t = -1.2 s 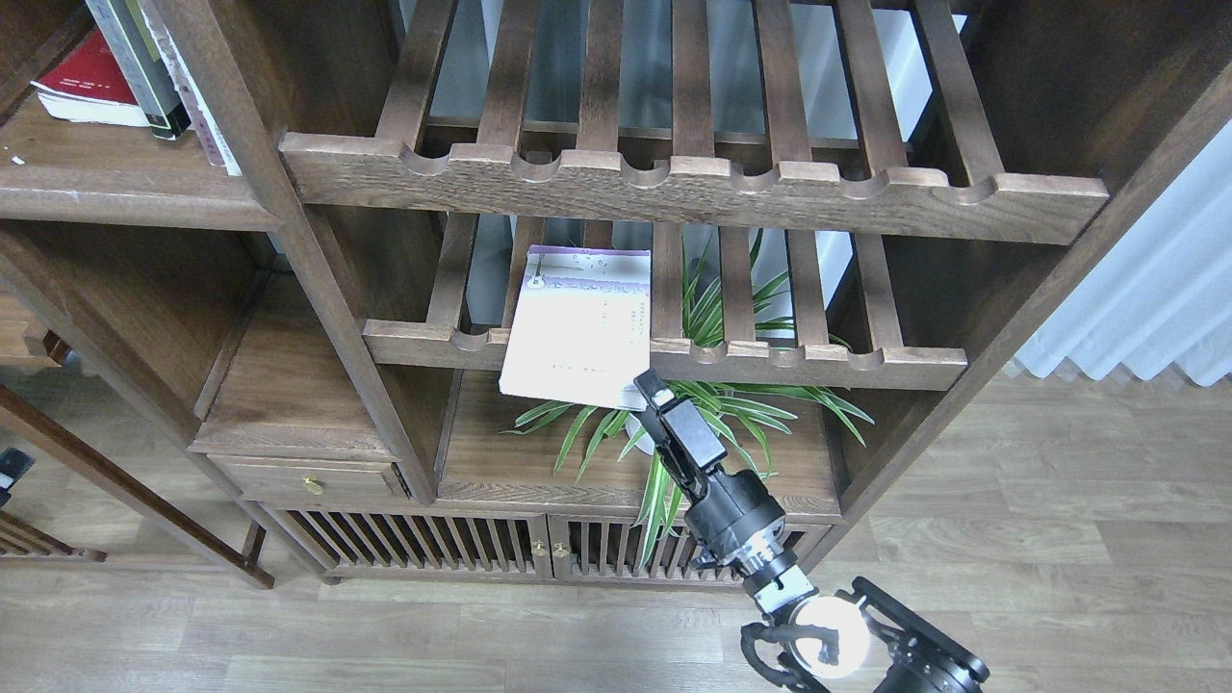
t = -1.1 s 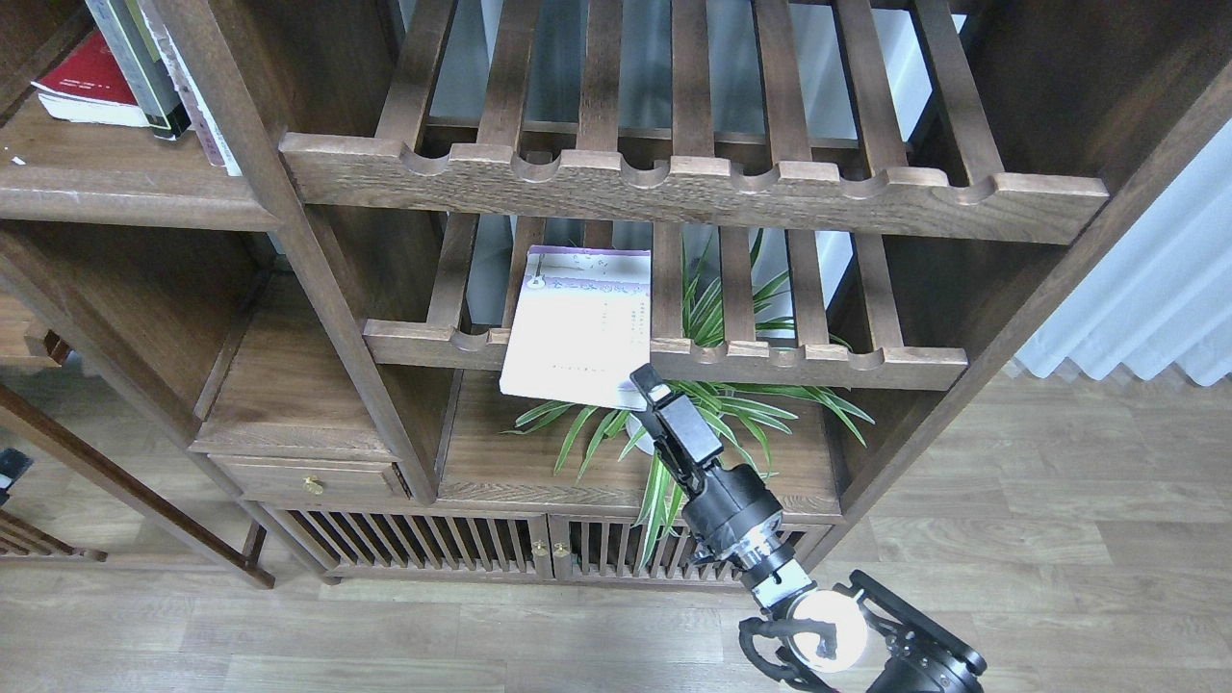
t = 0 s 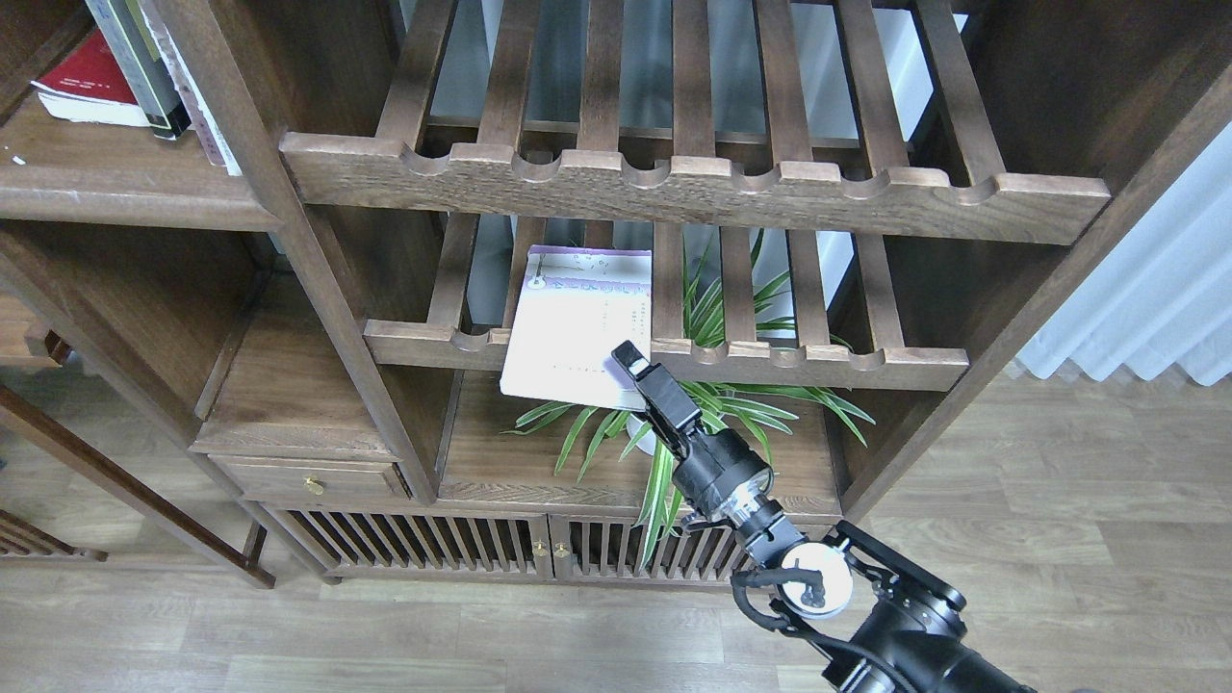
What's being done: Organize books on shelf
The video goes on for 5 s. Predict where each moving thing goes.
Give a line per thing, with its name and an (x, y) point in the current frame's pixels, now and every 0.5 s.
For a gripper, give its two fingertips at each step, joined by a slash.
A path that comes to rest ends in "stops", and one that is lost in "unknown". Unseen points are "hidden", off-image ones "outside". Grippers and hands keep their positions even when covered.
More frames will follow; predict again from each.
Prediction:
white and lavender book: (578, 327) (558, 355) (522, 462) (489, 551) (476, 569) (479, 568) (480, 567) (380, 545) (231, 471) (164, 425) hidden
robot's left gripper: outside/(25, 500) outside/(51, 475) (188, 511)/(263, 562) (305, 519)/(369, 574) (423, 519)/(473, 569) (471, 520)/(490, 538) (444, 534)/(449, 539) (394, 522)/(398, 526) (170, 405)/(177, 411) outside outside
robot's right gripper: (630, 340)/(612, 353) (604, 400)/(601, 403) (569, 515)/(565, 518) (540, 578)/(536, 582) (528, 593)/(524, 598) (530, 594)/(526, 599) (544, 578)/(539, 585) (582, 546)/(525, 619) (585, 545)/(528, 618) stops

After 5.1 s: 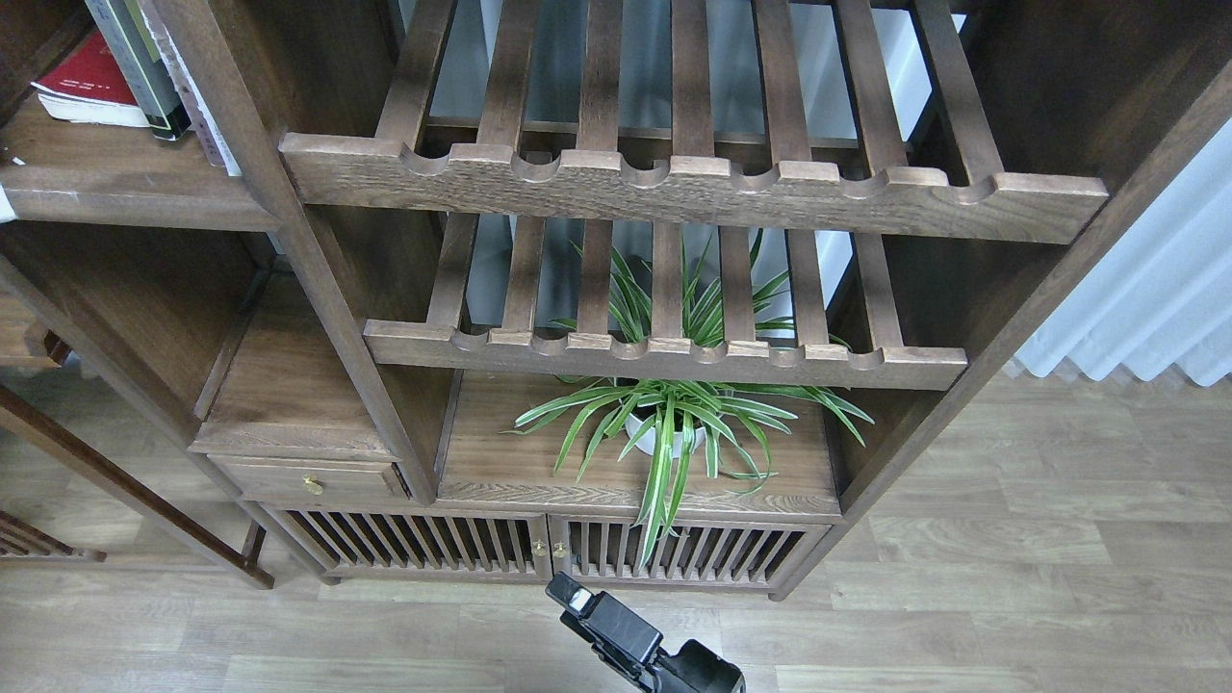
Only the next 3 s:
white and lavender book: hidden hidden (33, 6) (59, 19) (85, 33) (108, 40) (108, 40)
robot's left gripper: outside outside outside outside outside outside outside/(42, 155)
robot's right gripper: (589, 555)/(533, 628) (589, 555)/(533, 628) (592, 553)/(535, 625) (593, 553)/(536, 625) (592, 553)/(536, 626) (606, 542)/(547, 613) (619, 525)/(557, 593)

